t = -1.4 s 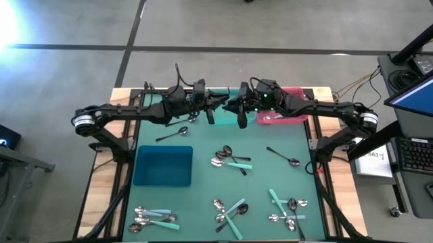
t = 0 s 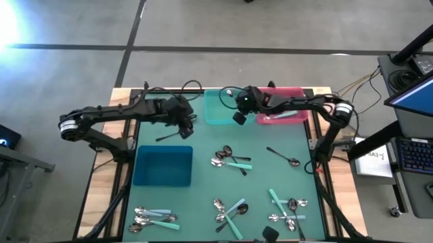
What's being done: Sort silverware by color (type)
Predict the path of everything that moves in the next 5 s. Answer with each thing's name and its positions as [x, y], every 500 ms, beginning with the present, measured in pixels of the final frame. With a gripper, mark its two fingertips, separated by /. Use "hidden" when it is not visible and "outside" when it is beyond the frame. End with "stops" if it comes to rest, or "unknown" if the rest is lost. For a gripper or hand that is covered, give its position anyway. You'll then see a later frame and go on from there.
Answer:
light blue handled spoon: [235, 99] [230, 104] [226, 109] stops
black spoon: [183, 121] [183, 121] [183, 121] [183, 121] [182, 120] [183, 118] [187, 121] [182, 157] [172, 167] [171, 171] [171, 171]
robot's left gripper: [187, 117]/[189, 121] [175, 121]/[177, 125] [172, 120]/[175, 123] [175, 121]/[177, 124] [176, 124]/[177, 126] [178, 120]/[178, 120] [186, 124]/[186, 124] [171, 163]/[171, 163] [166, 165]/[168, 168] [171, 165]/[172, 168] [171, 164]/[173, 168]
robot's right gripper: [238, 104]/[239, 103] [237, 104]/[241, 98] [238, 105]/[242, 99] [238, 105]/[242, 99] [240, 107]/[245, 101] [244, 110]/[248, 104] [242, 109]/[246, 103] [240, 137]/[242, 131] [239, 154]/[240, 146] [240, 166]/[241, 158] [238, 170]/[239, 163]

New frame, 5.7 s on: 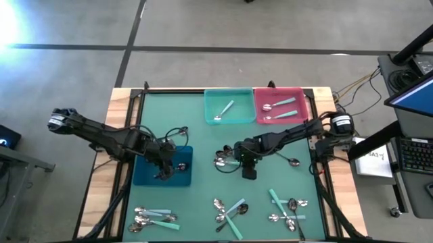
mint green handled spoon: [232, 163] [247, 141] [261, 120] [273, 104] stops
black spoon: [285, 157] [285, 157] [285, 157] [285, 157] [285, 157] [285, 157] [285, 157] [285, 157] [281, 156] [259, 148] [238, 141]
robot's left gripper: [172, 165]/[174, 168] [178, 162]/[179, 166] [183, 155]/[184, 159] [183, 154]/[184, 158] [183, 156]/[184, 159] [182, 156]/[184, 160] [183, 156]/[184, 160] [183, 156]/[184, 160] [183, 156]/[184, 159] [192, 155]/[193, 160] [211, 146]/[213, 150]
robot's right gripper: [242, 165]/[242, 163] [246, 148]/[246, 147] [268, 116]/[269, 114] [276, 113]/[278, 111] [276, 125]/[280, 121] [273, 142]/[276, 138] [282, 155]/[285, 150] [284, 159]/[287, 154] [284, 157]/[284, 156] [262, 148]/[263, 148] [234, 140]/[234, 140]

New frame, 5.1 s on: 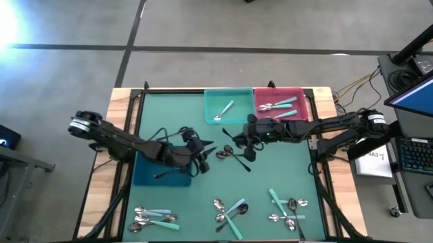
black spoon: [234, 139] [232, 144] [232, 144] [231, 144] [193, 148] hidden hidden hidden [162, 161] stops
robot's left gripper: [214, 142]/[216, 146] [226, 138]/[228, 142] [228, 141]/[228, 141] [226, 142]/[226, 142] [203, 143]/[203, 143] [168, 155]/[168, 155] [166, 160]/[166, 160] [166, 161]/[166, 162] [169, 161]/[171, 164] [186, 162]/[187, 167] [195, 161]/[197, 167]
robot's right gripper: [232, 139]/[232, 139] [229, 143]/[229, 143] [229, 144]/[229, 144] [229, 146]/[229, 143] [239, 152]/[240, 145] [240, 156]/[241, 150] [240, 156]/[241, 151] [239, 155]/[240, 150] [238, 153]/[239, 148] [238, 156]/[239, 150] [238, 159]/[238, 152]

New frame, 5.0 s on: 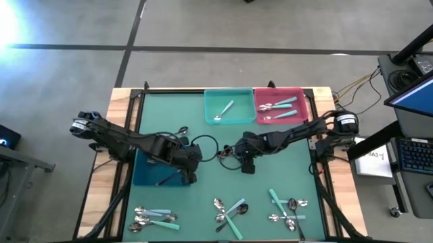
black spoon: [231, 155] [232, 156] [232, 156] [232, 160] [231, 165] [231, 168] [231, 169] [231, 168] [229, 163] [224, 150] [219, 133]
robot's left gripper: [195, 161]/[197, 167] [196, 159]/[198, 165] [196, 159]/[198, 165] [200, 160]/[201, 166] [198, 165]/[199, 171] [199, 166]/[200, 172] [198, 169]/[199, 175] [199, 169]/[200, 175] [200, 170]/[201, 176] [207, 148]/[210, 153] [207, 133]/[213, 137]
robot's right gripper: [238, 159]/[238, 152] [236, 156]/[236, 151] [238, 160]/[238, 156] [239, 161]/[239, 161] [237, 163]/[237, 163] [236, 167]/[236, 166] [237, 170]/[236, 166] [237, 168]/[237, 168] [235, 165]/[235, 165] [229, 136]/[229, 136] [221, 131]/[221, 130]

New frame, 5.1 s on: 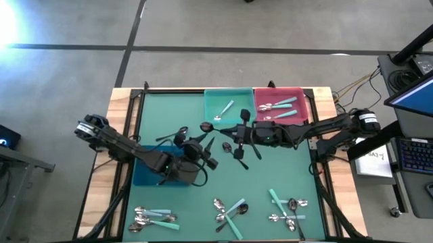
black spoon: [218, 130] [217, 132] [218, 133] [217, 135] [200, 145] [183, 155] [174, 161] [175, 162] stops
black spoon: [234, 155] [234, 155] [234, 155] [234, 155] [234, 155] [234, 155] [234, 155] [234, 156] [233, 156] [230, 151] [230, 136]
robot's left gripper: [208, 133]/[213, 136] [212, 128]/[217, 131] [218, 130]/[219, 131] [219, 130]/[219, 130] [207, 128]/[207, 128] [173, 153]/[173, 153] [168, 159]/[168, 160] [168, 158]/[169, 162] [173, 156]/[175, 159] [194, 149]/[196, 152] [212, 148]/[214, 152]
robot's right gripper: [221, 131]/[221, 131] [219, 133]/[219, 132] [219, 133]/[219, 133] [219, 133]/[219, 133] [222, 139]/[223, 131] [233, 145]/[235, 139] [238, 152]/[240, 147] [233, 158]/[235, 153] [233, 157]/[233, 157] [230, 152]/[230, 152] [231, 133]/[231, 133]

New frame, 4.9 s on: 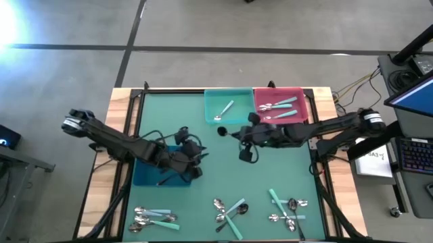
black spoon: [232, 135] [224, 140] [218, 144] [218, 146] [197, 155] [177, 164] [169, 167] stops
robot's left gripper: [207, 148]/[209, 152] [217, 141]/[219, 145] [226, 141]/[228, 145] [227, 142]/[227, 142] [215, 150]/[215, 150] [171, 165]/[171, 165] [168, 163]/[168, 166] [176, 166]/[177, 169] [192, 169]/[192, 173] [197, 171]/[196, 175] [196, 172]/[196, 176]
robot's right gripper: [232, 135]/[232, 135] [222, 140]/[222, 139] [216, 143]/[216, 143] [217, 143]/[217, 143] [232, 148]/[232, 141] [263, 164]/[265, 159] [275, 180]/[277, 175] [271, 176]/[272, 172] [269, 186]/[271, 181] [277, 206]/[280, 202] [273, 209]/[276, 205]

